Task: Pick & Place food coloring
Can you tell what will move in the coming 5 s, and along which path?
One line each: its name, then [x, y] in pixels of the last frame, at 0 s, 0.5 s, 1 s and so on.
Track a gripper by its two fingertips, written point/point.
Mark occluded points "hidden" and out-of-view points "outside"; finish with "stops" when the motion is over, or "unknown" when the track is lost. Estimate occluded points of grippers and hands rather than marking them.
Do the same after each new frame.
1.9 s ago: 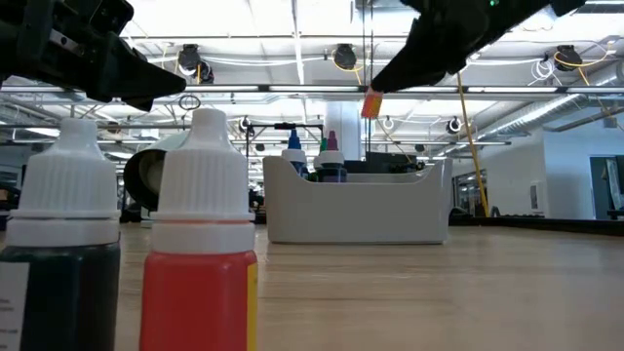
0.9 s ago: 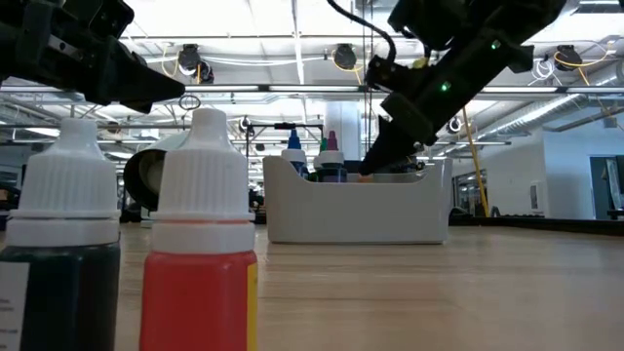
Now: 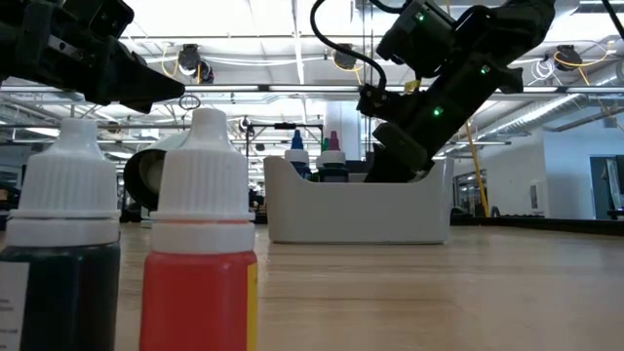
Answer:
robot's left gripper: [187, 88]/[187, 87] [187, 88]/[187, 87] [187, 88]/[187, 87] [187, 88]/[187, 87] [187, 89]/[186, 89] [187, 87]/[187, 87] [187, 90]/[186, 90] [186, 92]/[186, 92] outside outside outside
robot's right gripper: [358, 212]/[360, 211] [358, 215]/[359, 214] [356, 215]/[359, 213] [352, 202]/[355, 201] [375, 94]/[375, 97] [440, 77]/[440, 77] [463, 87]/[463, 87] [464, 94]/[464, 94] [462, 82]/[462, 82] [462, 82]/[462, 82] [462, 75]/[462, 75]

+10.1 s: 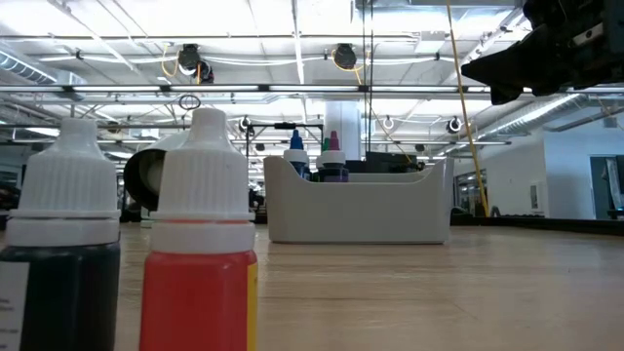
red food coloring bottle: hidden hidden [323, 34] [397, 106] [401, 160] [405, 175] hidden hidden hidden hidden hidden
robot's left gripper: outside outside [349, 23]/[350, 17] [412, 107]/[416, 105] [407, 152]/[411, 151] [413, 178]/[417, 178] [414, 186]/[418, 186] [417, 187]/[420, 187] [417, 184]/[425, 184] outside outside

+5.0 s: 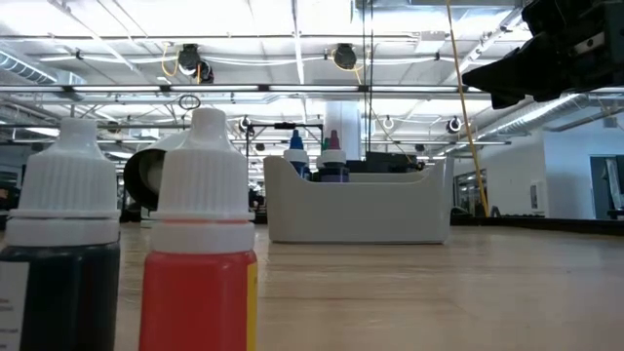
robot's left gripper: outside [194, 30]/[194, 29] [175, 51]/[175, 51] [177, 52]/[176, 51] [177, 52]/[176, 52] [178, 53]/[175, 51] [176, 63]/[174, 62] stops
robot's right gripper: [463, 88]/[463, 88] [463, 88]/[463, 88] [463, 92]/[463, 92] [469, 109]/[469, 109] [469, 96]/[469, 96] [426, 20]/[426, 20] [243, 16]/[243, 16] [200, 97]/[199, 104] [166, 148]/[171, 159] [154, 224]/[160, 219] [164, 244]/[166, 236]

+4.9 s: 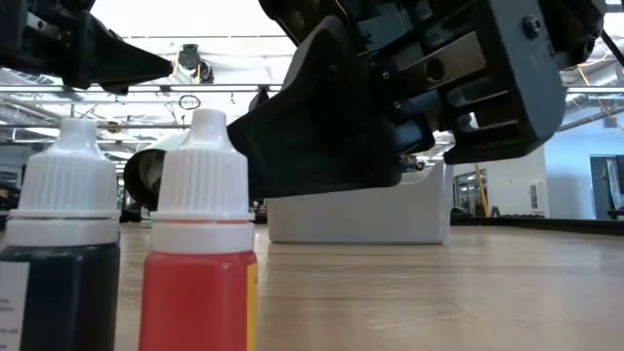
dark purple food coloring bottle: hidden hidden hidden [303, 16] [390, 85] [389, 138] [380, 176] [376, 175] [372, 158] [379, 167] [380, 185]
robot's right gripper: [163, 243]/[166, 234] [172, 258]/[172, 249] [166, 228]/[167, 226] outside [390, 107]/[389, 107] [383, 144]/[383, 144] [370, 180]/[371, 180] [372, 188]/[373, 187] [359, 163]/[361, 162] [378, 165]/[381, 165] [369, 191]/[373, 191]

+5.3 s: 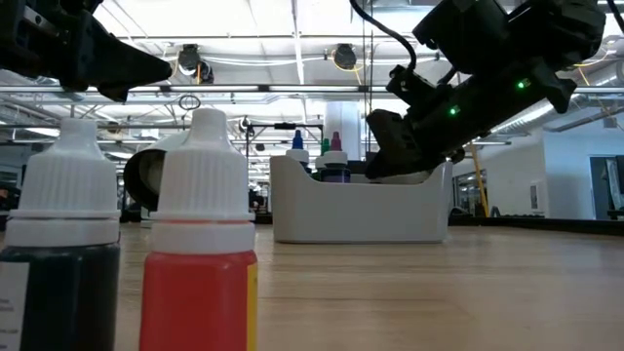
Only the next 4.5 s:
robot's left gripper: [175, 69]/[172, 66] [174, 69]/[172, 66] [175, 69]/[172, 66] [174, 85]/[172, 82] [173, 87]/[171, 83] outside outside outside [11, 156]/outside [12, 199]/outside
robot's right gripper: [369, 192]/[373, 192] [367, 195]/[374, 194] [366, 131]/[371, 132] [452, 56]/[452, 56] [484, 65]/[484, 65] [501, 46]/[501, 46] stops

